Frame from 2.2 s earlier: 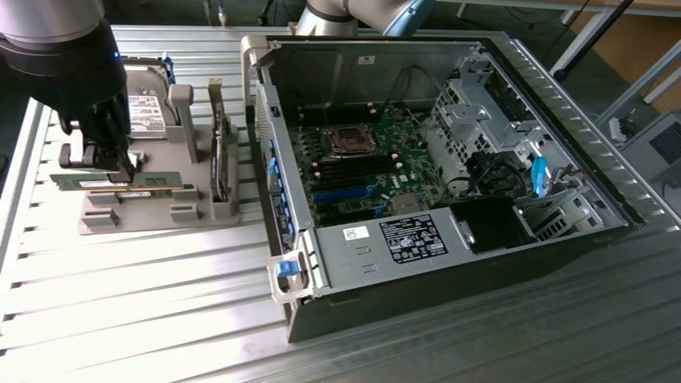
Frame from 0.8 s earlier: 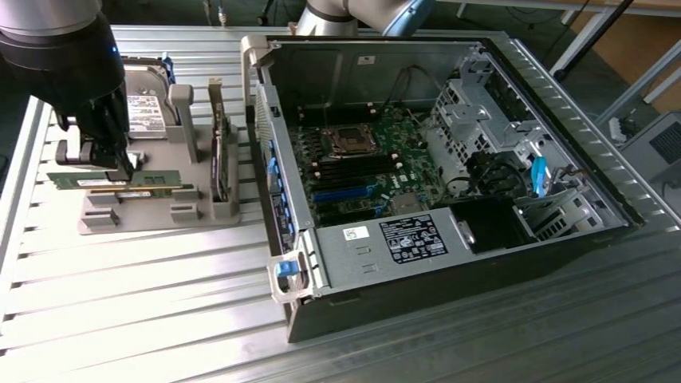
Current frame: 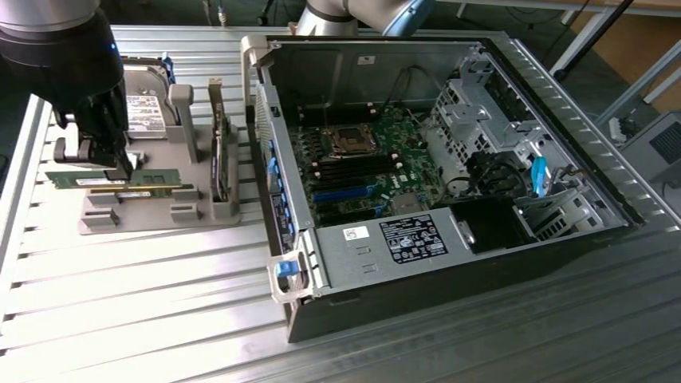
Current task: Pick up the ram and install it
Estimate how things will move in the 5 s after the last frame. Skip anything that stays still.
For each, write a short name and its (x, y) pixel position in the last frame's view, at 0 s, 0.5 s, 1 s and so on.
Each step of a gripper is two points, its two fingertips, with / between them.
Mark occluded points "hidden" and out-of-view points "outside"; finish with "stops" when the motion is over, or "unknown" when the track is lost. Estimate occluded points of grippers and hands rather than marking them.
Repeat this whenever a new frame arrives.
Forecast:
green RAM stick: (115, 179) (114, 178) (114, 177) (113, 177) (112, 175) (110, 174) (110, 173) (110, 172) (108, 170) (107, 166) (107, 161)
gripper: (122, 176)/(122, 176) (121, 175)/(121, 175) (120, 174)/(120, 174) (120, 173)/(119, 174) (119, 172)/(119, 172) (118, 171)/(118, 171) (117, 170)/(117, 170) (116, 168)/(116, 169) (115, 165)/(114, 166) stops

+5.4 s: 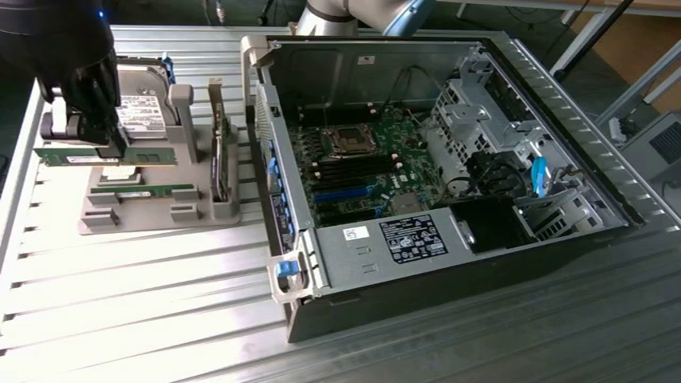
green RAM stick: (107, 156) (108, 150) (108, 145) (106, 142) (105, 141) stops
gripper: (115, 154)/(115, 155) (116, 144)/(116, 145) (115, 142)/(115, 142) (114, 139)/(114, 140) (113, 137)/(113, 138) stops

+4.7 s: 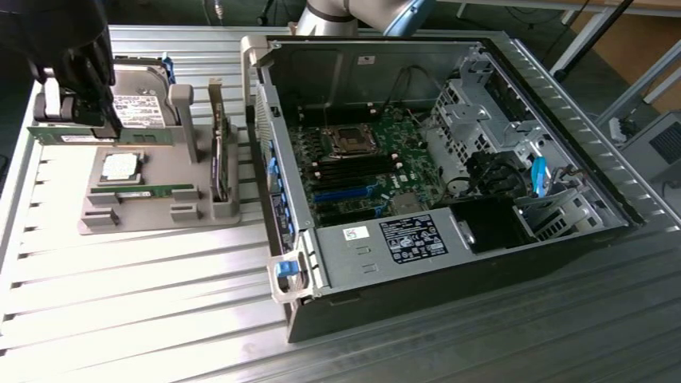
green RAM stick: (102, 136) (102, 136) (99, 133) (98, 136) (97, 139) (95, 134) (93, 130) (92, 126) (90, 121) stops
gripper: (111, 133)/(111, 134) (111, 133)/(110, 134) (109, 130)/(108, 130) (107, 131)/(107, 131) (106, 137)/(106, 138) (104, 137)/(104, 138) (101, 133)/(101, 133) (101, 123)/(101, 124) (101, 118)/(101, 119) stops

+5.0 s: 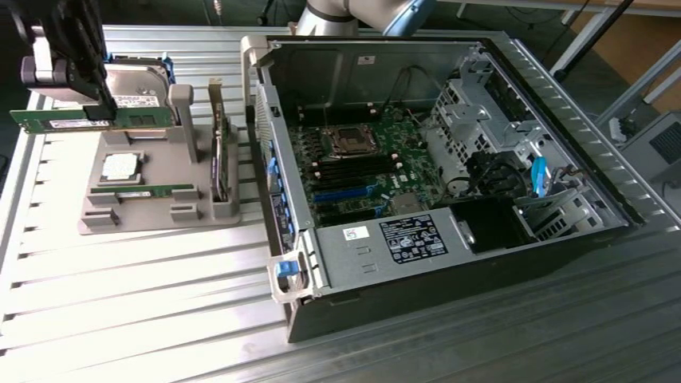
green RAM stick: (94, 120) (105, 119) (113, 119) (123, 118) (128, 118) (133, 117) (138, 117) (143, 117) (148, 117) (152, 117) (155, 117)
gripper: (105, 115)/(105, 116) (115, 114)/(115, 115) (126, 113)/(126, 114) (135, 113)/(135, 114) (140, 113)/(140, 113) (143, 113)/(143, 113) (147, 112)/(147, 113) (153, 112)/(153, 113) (158, 112)/(158, 113) (162, 112)/(162, 113) (165, 112)/(165, 113)

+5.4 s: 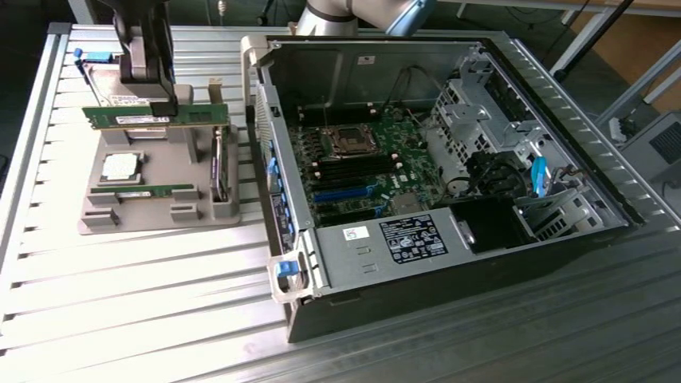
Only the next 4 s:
green RAM stick: (158, 117) (168, 117) (180, 117) (187, 118) (191, 118) (194, 118) (197, 119) (199, 119) (202, 119)
gripper: (168, 112)/(168, 113) (177, 112)/(177, 113) (188, 112)/(188, 113) (197, 113)/(197, 113) (201, 113)/(201, 114) (204, 114)/(204, 114) (206, 114)/(206, 114) stops

